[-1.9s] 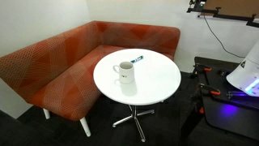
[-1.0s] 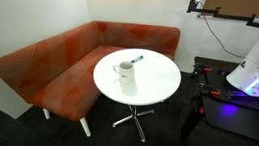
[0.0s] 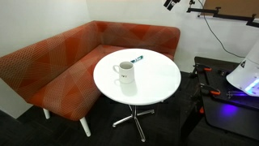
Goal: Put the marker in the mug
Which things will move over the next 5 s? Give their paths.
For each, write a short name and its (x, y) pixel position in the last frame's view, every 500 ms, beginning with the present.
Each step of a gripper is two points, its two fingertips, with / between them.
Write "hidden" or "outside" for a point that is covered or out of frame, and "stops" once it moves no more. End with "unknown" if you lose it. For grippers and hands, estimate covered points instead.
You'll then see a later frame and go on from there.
gripper: (164, 6)/(168, 9) (155, 8)/(162, 11) (150, 7)/(159, 11) (144, 12)/(154, 17) (143, 17)/(152, 22) (142, 20)/(152, 25) (136, 28)/(146, 32) (135, 35)/(145, 39) (134, 41)/(144, 45) (134, 45)/(142, 49) (136, 48)/(143, 53)

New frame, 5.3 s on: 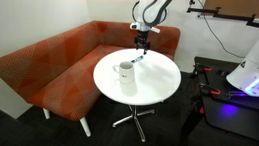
teal and white marker: (137, 59) (137, 59) (137, 59) (137, 59) (136, 59) (134, 56) (132, 50) (130, 45) stops
gripper: (138, 49)/(145, 54) (137, 51)/(144, 55) (134, 52)/(142, 57) (134, 55)/(140, 59) (135, 57)/(138, 59) (135, 57)/(136, 58) (132, 50)/(134, 51) (130, 45)/(131, 46) (129, 44)/(131, 45) (128, 45)/(130, 46) (128, 46)/(131, 47)

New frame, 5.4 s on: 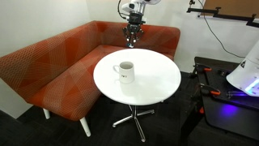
teal and white marker: (130, 45) (131, 45) (131, 47) (131, 49) (131, 51) (130, 53) (128, 55) (127, 58) (128, 71) stops
gripper: (129, 45)/(132, 46) (130, 45)/(133, 46) (128, 47)/(132, 47) (128, 50)/(132, 50) (130, 52)/(133, 52) (129, 55)/(132, 54) (126, 58)/(130, 57) (125, 60)/(128, 59) (120, 59)/(130, 58) (116, 55)/(132, 54) (115, 45)/(132, 45)

